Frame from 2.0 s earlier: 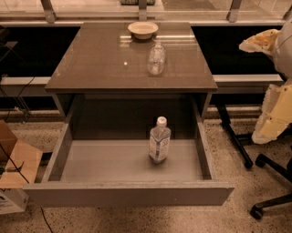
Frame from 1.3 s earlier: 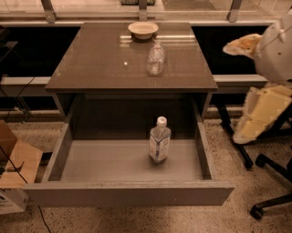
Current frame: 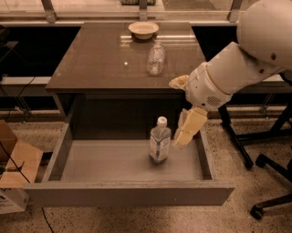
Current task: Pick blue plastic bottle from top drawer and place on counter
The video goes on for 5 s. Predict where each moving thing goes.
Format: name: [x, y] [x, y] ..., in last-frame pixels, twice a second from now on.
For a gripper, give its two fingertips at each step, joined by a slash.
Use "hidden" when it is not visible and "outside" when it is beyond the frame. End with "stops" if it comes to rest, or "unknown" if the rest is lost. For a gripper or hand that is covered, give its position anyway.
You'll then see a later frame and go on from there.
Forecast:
blue-labeled plastic bottle: [160, 142] [160, 142] [160, 142] [159, 142] [157, 142] [155, 142] [151, 148] [150, 146] [150, 141] [119, 150] [87, 154]
robot gripper: [170, 84]/[176, 147] [165, 93]/[171, 148] [162, 100]/[168, 149] [160, 108]/[166, 149] [158, 116]/[162, 144] [156, 125]/[159, 140] [154, 130]/[156, 136] [152, 128]/[155, 134] [154, 123]/[156, 129] [154, 103]/[156, 108] [155, 76]/[156, 81]

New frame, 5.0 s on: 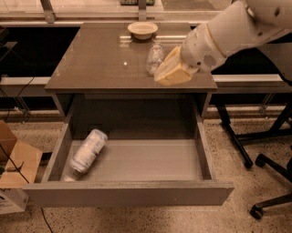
blue-labeled plastic bottle: [87, 154] [95, 155] [100, 156] stops
robot gripper: [155, 76]/[156, 81] [150, 58]/[152, 62] [150, 58]/[152, 62] [157, 34]/[159, 85] [160, 25]/[162, 93] [134, 45]/[149, 109] [113, 70]/[138, 130] [104, 94]/[129, 149] [101, 105]/[122, 158] [98, 114]/[116, 166] [90, 125]/[108, 175]

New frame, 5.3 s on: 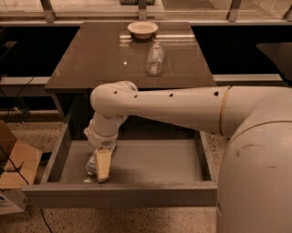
blue-labeled plastic bottle: [101, 156] [101, 157] [101, 157] [100, 157] [99, 158] [98, 159] [94, 162] [89, 166] [91, 168] [106, 163] [116, 142]
robot gripper: [84, 132]/[102, 181] [84, 133]/[101, 180] [84, 132]/[100, 178] [86, 132]/[100, 176] [91, 137]/[104, 176] [95, 143]/[107, 176] [100, 150]/[107, 173] [103, 155]/[106, 170] [108, 157]/[110, 176] [123, 153]/[125, 173] [133, 132]/[135, 153]

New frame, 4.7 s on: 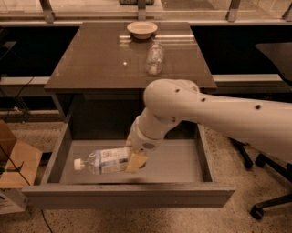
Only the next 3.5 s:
blue-labeled plastic bottle: [111, 161] [118, 132] [119, 97] [111, 80] [109, 71] [107, 62] [108, 53] [109, 54]
robot gripper: [128, 151]/[130, 172] [135, 122]/[137, 144] [134, 86]/[138, 108] [126, 68]/[130, 90] [125, 62]/[127, 82] [124, 56]/[124, 75] [124, 51]/[122, 68] [125, 52]/[122, 69]

